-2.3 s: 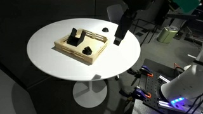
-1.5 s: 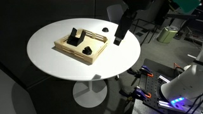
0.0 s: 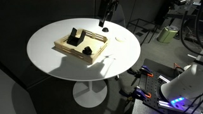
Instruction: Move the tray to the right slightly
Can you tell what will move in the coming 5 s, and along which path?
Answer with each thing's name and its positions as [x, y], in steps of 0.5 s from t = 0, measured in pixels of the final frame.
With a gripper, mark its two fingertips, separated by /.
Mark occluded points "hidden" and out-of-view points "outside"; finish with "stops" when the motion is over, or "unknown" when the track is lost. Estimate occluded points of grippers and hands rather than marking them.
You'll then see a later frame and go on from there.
gripper: [109, 21]/[102, 27] [110, 22]/[103, 27] [113, 24]/[107, 28] [117, 25]/[110, 29] [117, 26]/[110, 29] [116, 27]/[110, 30] [112, 26]/[105, 29] [109, 26]/[104, 29] [108, 30]/[104, 34] [108, 33]/[104, 36] [107, 34]/[103, 38]

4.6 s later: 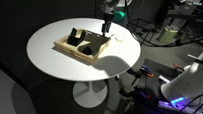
wooden slatted tray: [82, 45] [82, 45] [83, 45] [83, 44] [83, 42] [83, 41] [86, 38] [88, 36] stops
black U-shaped bracket: [76, 38] [76, 38] [76, 38] [77, 37] [77, 35] [79, 33] [82, 30] [85, 29] stops
small black knob-shaped part: [87, 51] [87, 51] [88, 50] [88, 48] [84, 47] [82, 44] [82, 42] [83, 40] stops
gripper: [108, 33]/[104, 37] [107, 35]/[104, 38] [106, 37]/[105, 38] [105, 37]/[105, 38] [105, 37]/[104, 37] [105, 37]/[105, 37] [107, 36]/[106, 36] [108, 36]/[107, 36] [109, 35]/[107, 36] [111, 33]/[104, 34] [111, 28]/[102, 30]

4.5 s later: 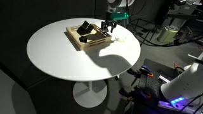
gripper: [111, 33]/[105, 34] [111, 28]/[102, 30] [112, 26]/[103, 29] [115, 24]/[105, 27] [118, 21]/[109, 24] [124, 19]/[114, 23] [128, 18]/[120, 22] [131, 17]/[123, 21] stops

